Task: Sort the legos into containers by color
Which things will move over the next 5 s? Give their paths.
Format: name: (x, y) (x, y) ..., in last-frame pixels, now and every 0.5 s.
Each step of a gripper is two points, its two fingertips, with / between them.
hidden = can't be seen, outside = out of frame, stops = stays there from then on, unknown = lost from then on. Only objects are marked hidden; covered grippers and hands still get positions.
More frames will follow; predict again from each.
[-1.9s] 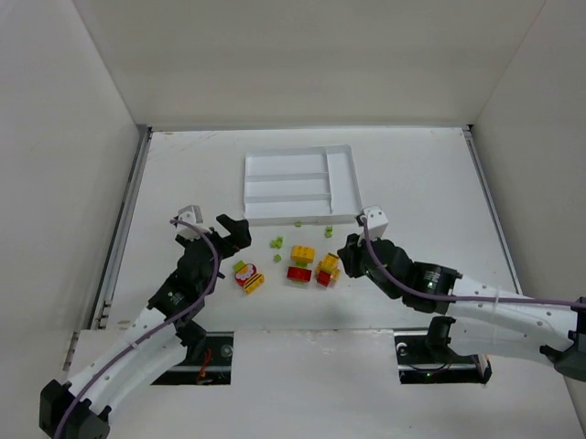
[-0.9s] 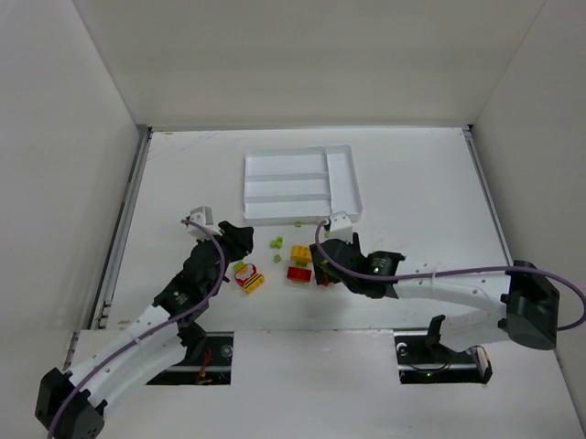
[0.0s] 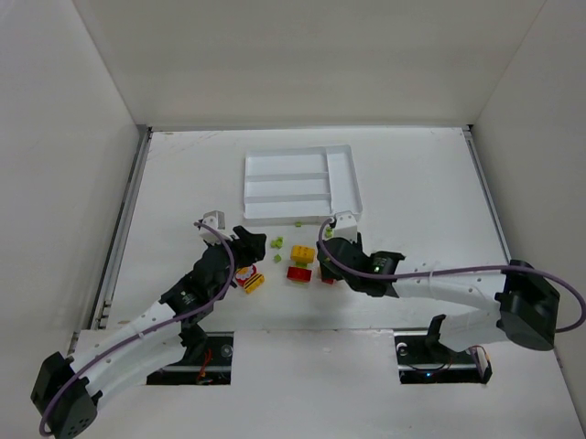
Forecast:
lime green lego brick: hidden hidden hidden hidden hidden hidden (297, 241) (288, 249) stops
small yellow lego brick: hidden hidden hidden hidden hidden hidden (307, 241) (295, 242) stops
robot's left gripper: (246, 238)/(263, 234) (246, 238)/(264, 234) (245, 239)/(263, 235) (259, 245)/(277, 243) (263, 244)/(281, 242) (263, 232)/(279, 229) (279, 234)/(292, 230) (278, 237)/(287, 234) (278, 237)/(285, 235) (280, 235)/(282, 234) (277, 233)/(280, 232)
robot's right gripper: (324, 262)/(344, 257) (320, 264)/(346, 259) (323, 261)/(336, 259) (332, 246)/(344, 245) (326, 259)/(337, 257) (308, 247)/(318, 245) (289, 252)/(296, 249) (278, 255)/(284, 253) stops

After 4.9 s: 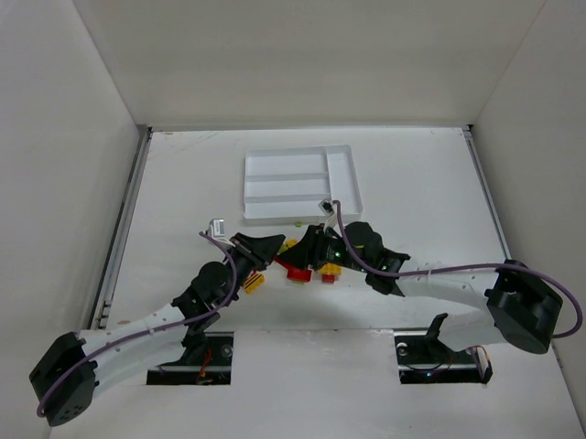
red curved lego brick: (285, 262) (288, 256) (292, 238) (285, 225) (279, 222) (277, 220) (276, 218) (276, 218) (277, 219) (277, 220) (295, 205)
lime green lego brick: (285, 250) (289, 244) (293, 226) (288, 213) (284, 212) (283, 210) (283, 209) (283, 210) (285, 214) (303, 207) (337, 203)
small yellow lego brick: (292, 244) (297, 239) (301, 221) (297, 211) (293, 209) (292, 209) (293, 208) (293, 208) hidden hidden hidden
robot's left gripper: (279, 235)/(282, 234) (263, 232)/(271, 228) (278, 243)/(287, 240) (281, 233)/(289, 230) (281, 230)/(289, 227) (282, 226)/(286, 224) (281, 225)/(284, 224) (281, 225)/(284, 224) (281, 228)/(284, 226) (283, 229)/(286, 227) (289, 219)/(295, 216)
robot's right gripper: (278, 257)/(284, 255) (283, 253)/(289, 252) (289, 227)/(294, 229) (280, 217)/(284, 221) (278, 214)/(279, 219) (276, 214)/(278, 219) (276, 214)/(279, 222) (280, 211)/(284, 219) (283, 209)/(286, 215) (289, 210)/(292, 213) (333, 198)/(335, 201)

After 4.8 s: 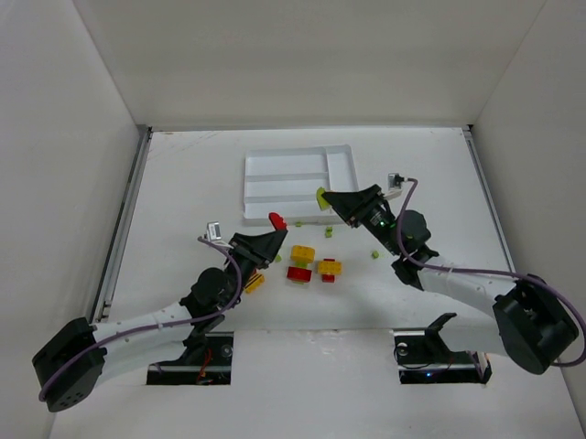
red curved lego brick: (277, 221) (327, 175) hidden hidden hidden (342, 193) (342, 193) (342, 193) (342, 193) hidden hidden
lime green lego brick: (322, 198) (362, 210) (380, 222) (365, 221) (339, 216) (313, 212) (309, 209) (307, 208) (294, 208) (275, 202) (269, 199)
robot's left gripper: (280, 230)/(284, 228) (327, 185)/(336, 182) (344, 189)/(355, 188) (334, 191)/(351, 190) (314, 219)/(328, 214) (306, 224)/(314, 218) (300, 218)/(307, 212) (304, 213)/(308, 209) (301, 217)/(305, 214) (267, 208)/(271, 204) (268, 203)/(275, 199)
robot's right gripper: (323, 194)/(325, 197) (364, 206)/(368, 209) (383, 220)/(389, 224) (381, 223)/(388, 227) (357, 218)/(362, 222) (313, 206)/(315, 212) (310, 203)/(311, 209) (307, 204)/(308, 210) (310, 208)/(310, 213) (307, 200)/(310, 206) (302, 193)/(311, 195)

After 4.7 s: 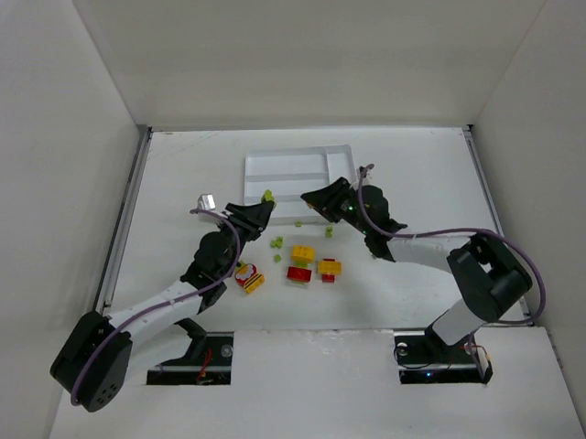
lime green lego brick: (268, 199) (269, 199) (271, 195) (274, 179) (274, 163) hidden hidden (271, 169) stops
robot's left gripper: (266, 205)/(271, 201) (267, 204)/(274, 200) (267, 202)/(275, 198) (268, 189)/(277, 185) (269, 166)/(277, 161) (267, 161)/(275, 157) (263, 167)/(277, 161) (265, 183)/(270, 181) (258, 224)/(265, 222) (255, 235)/(262, 233) (255, 236)/(263, 234)
robot's right gripper: (303, 196)/(307, 201) (305, 199)/(314, 201) (304, 202)/(315, 204) (314, 205)/(322, 206) (328, 213)/(334, 214) (322, 210)/(333, 212) (320, 211)/(335, 213) (310, 229)/(314, 228) (298, 266)/(319, 253) (290, 265)/(309, 250) (293, 262)/(314, 246)

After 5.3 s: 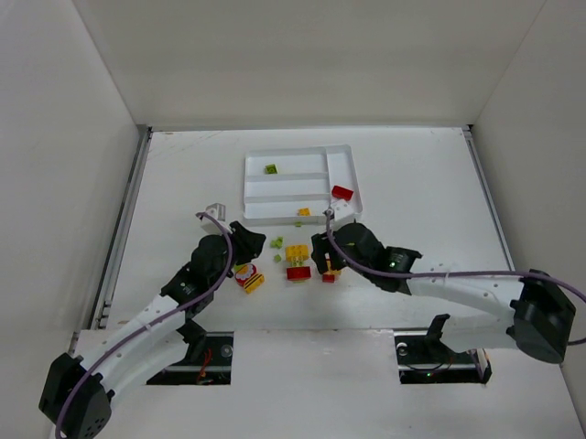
long yellow lego brick: (329, 267) (329, 267) (330, 262) (325, 244) (311, 229) (310, 231) (310, 231) (316, 217) (311, 210) (300, 202) (285, 204)
long red lego brick: (328, 272) (328, 272) (329, 267) (322, 248) (302, 231) (300, 232) (299, 232) (287, 222) (267, 217) (257, 219) (244, 203)
robot's left gripper: (255, 237)/(263, 235) (255, 237)/(263, 235) (255, 238)/(266, 236) (273, 242)/(287, 241) (286, 242)/(302, 244) (288, 237)/(304, 238) (293, 234)/(303, 234) (291, 231)/(299, 231) (261, 223)/(269, 222) (254, 228)/(262, 226) (240, 210)/(247, 208)
robot's right gripper: (312, 255)/(334, 244) (318, 272)/(344, 261) (319, 271)/(341, 262) (309, 241)/(331, 237) (294, 222)/(314, 222) (290, 220)/(309, 222) (292, 225)/(310, 227) (303, 219)/(320, 223) (297, 209)/(317, 212) (290, 201)/(311, 201) (276, 207)/(297, 205)

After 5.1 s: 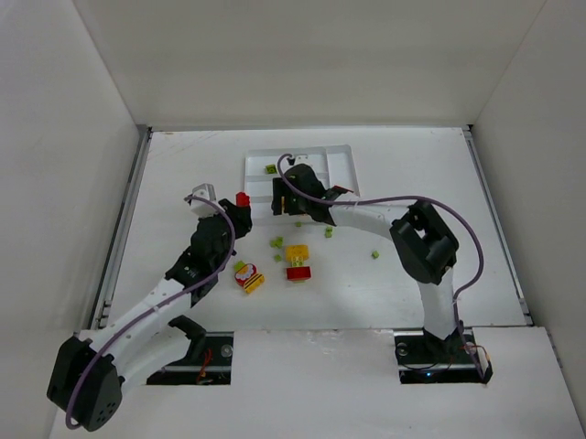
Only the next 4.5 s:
long red lego brick: (243, 201) (244, 198) (260, 188) (322, 157) (344, 159) (340, 170) stops
robot's left gripper: (240, 209)/(247, 206) (241, 205)/(248, 202) (257, 196)/(265, 194) (318, 164)/(326, 163) (341, 163)/(348, 162) (335, 164)/(354, 161) (299, 156)/(314, 152) (250, 208)/(265, 204) (241, 217)/(258, 211) (245, 230)/(267, 225)
robot's right gripper: (275, 206)/(296, 204) (271, 203)/(294, 200) (308, 205)/(315, 205) (363, 224)/(369, 227) (368, 217)/(374, 221) (367, 219)/(374, 223) (305, 251)/(326, 245) (284, 255)/(310, 245) (286, 253)/(305, 247) (292, 240)/(312, 237)

